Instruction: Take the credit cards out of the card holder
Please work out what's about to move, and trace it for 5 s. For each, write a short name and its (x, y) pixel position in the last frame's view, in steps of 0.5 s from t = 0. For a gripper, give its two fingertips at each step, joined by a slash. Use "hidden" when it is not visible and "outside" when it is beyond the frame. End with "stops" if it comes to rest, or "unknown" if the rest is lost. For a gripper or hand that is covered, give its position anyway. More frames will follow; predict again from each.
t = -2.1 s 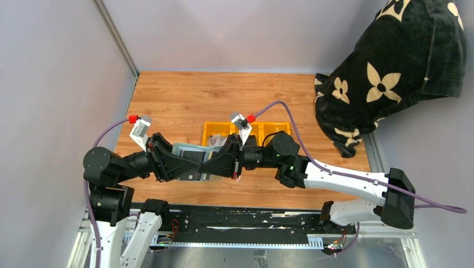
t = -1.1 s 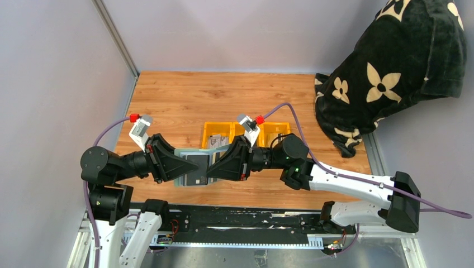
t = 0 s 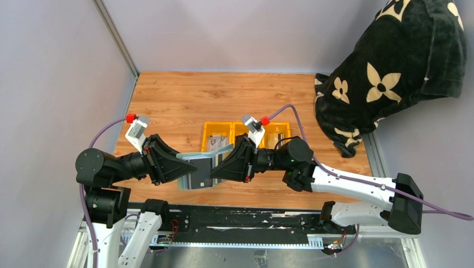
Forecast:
light teal card holder: (203, 168) (204, 167) (201, 165) (198, 161) (197, 157) (198, 155) (199, 158) stops
black credit card: (201, 173) (202, 172) (200, 170) (195, 166) (193, 162) (198, 161) (203, 164) stops
gold card with black stripe: (221, 165) (222, 162) (220, 162) (216, 156) (213, 147) (208, 142) (205, 146) stops
robot's right gripper: (210, 173)/(210, 173) (213, 170)/(213, 170) (209, 171)/(208, 168) (203, 164)/(203, 164) (200, 158)/(200, 158) (208, 146)/(208, 146) (210, 158)/(209, 151) (210, 167)/(208, 155) (208, 172)/(206, 162) (208, 166)/(207, 156) (203, 164)/(203, 164)

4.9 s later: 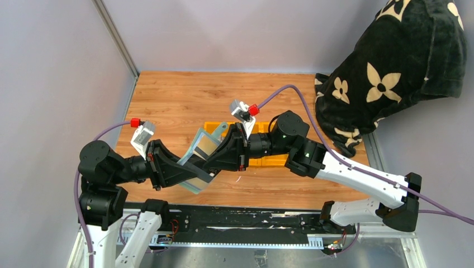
light teal card holder: (201, 160) (201, 159) (201, 158) (201, 158) (201, 159) (199, 158) (195, 147) (194, 147) (193, 145) (191, 143) (190, 142)
black credit card: (202, 167) (203, 166) (203, 165) (201, 165) (203, 164) (217, 149) (251, 130) (247, 141) (246, 146) stops
gold card with black stripe: (208, 148) (209, 148) (210, 148) (209, 147) (209, 147) (208, 146) (201, 139) (201, 139) (200, 138) (197, 136) (196, 135)
robot's left gripper: (197, 170)/(198, 172) (198, 166)/(198, 168) (198, 169)/(198, 170) (198, 168)/(198, 170) (197, 169)/(197, 172) (196, 170)/(196, 171) (191, 157)/(192, 159) (191, 157)/(191, 159) (190, 159)/(191, 161) (190, 158)/(191, 160) (188, 151)/(189, 153)
robot's right gripper: (203, 166)/(203, 164) (215, 151)/(215, 151) (216, 155)/(215, 148) (206, 169)/(204, 162) (205, 160)/(205, 160) (222, 139)/(222, 139) (255, 131)/(255, 131) (252, 141)/(252, 141) (244, 145)/(247, 146) (235, 127)/(249, 130) (217, 147)/(216, 135)

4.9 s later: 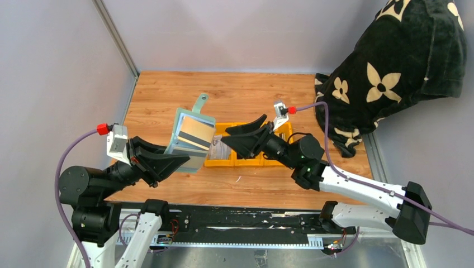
light teal card holder: (190, 140) (191, 147) (192, 155) (203, 175) (206, 183) (205, 180) (206, 177) (210, 178) (211, 181) (209, 173) (206, 163)
gold card with black stripe: (196, 133) (195, 140) (195, 149) (201, 168) (201, 176) (199, 174) (199, 172) (201, 175) (201, 181) (199, 175) (198, 165)
robot's left gripper: (188, 152)/(189, 154) (188, 153)/(189, 155) (189, 155)/(195, 175) (192, 167)/(196, 186) (199, 182)/(199, 184) (197, 180)/(197, 180) (196, 168)/(199, 179) (198, 174)/(199, 185) (200, 178)/(200, 186) (200, 180)/(200, 180) (200, 163)/(200, 163)
robot's right gripper: (222, 137)/(225, 129) (210, 148)/(205, 136) (202, 146)/(202, 145) (204, 167)/(204, 167) (200, 178)/(200, 178) (211, 184)/(209, 173) (210, 175)/(210, 175) (216, 176)/(216, 175) (214, 178)/(214, 177) (219, 171)/(218, 158) (218, 169)/(217, 158)

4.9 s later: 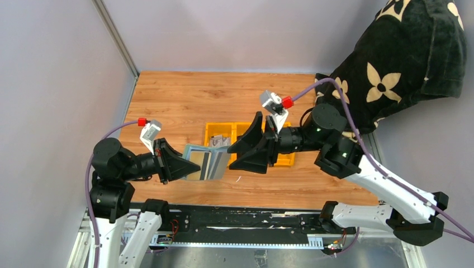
robot's right gripper: (227, 164)/(225, 150) (211, 173)/(210, 165) (208, 174)/(207, 167) (209, 172)/(208, 166) (202, 166)/(202, 166) (204, 168)/(204, 168) (210, 172)/(210, 171) (209, 169)/(209, 168) (216, 171)/(216, 171) (216, 173)/(216, 173) (208, 172)/(208, 172)

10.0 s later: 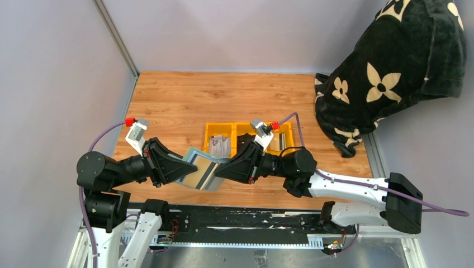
gold card with black stripe: (199, 172) (199, 172) (199, 171) (199, 171) (199, 170) (217, 165) (250, 155) (282, 145) (281, 145) stops
robot's left gripper: (197, 164)/(197, 165) (197, 164)/(197, 165) (196, 163)/(196, 163) (196, 161)/(196, 162) (195, 160)/(195, 161) (195, 160)/(195, 160) (192, 157)/(192, 157) (192, 157)/(192, 158) (192, 160)/(193, 161) (193, 163)/(194, 164) (193, 155)/(193, 156)
robot's right gripper: (215, 173)/(214, 171) (210, 171)/(209, 170) (209, 170)/(209, 170) (212, 169)/(212, 169) (210, 173)/(206, 169) (211, 174)/(211, 174) (249, 146)/(249, 146) (283, 144)/(283, 144) (274, 140)/(274, 140) (272, 136)/(283, 135) (256, 135)/(264, 129)

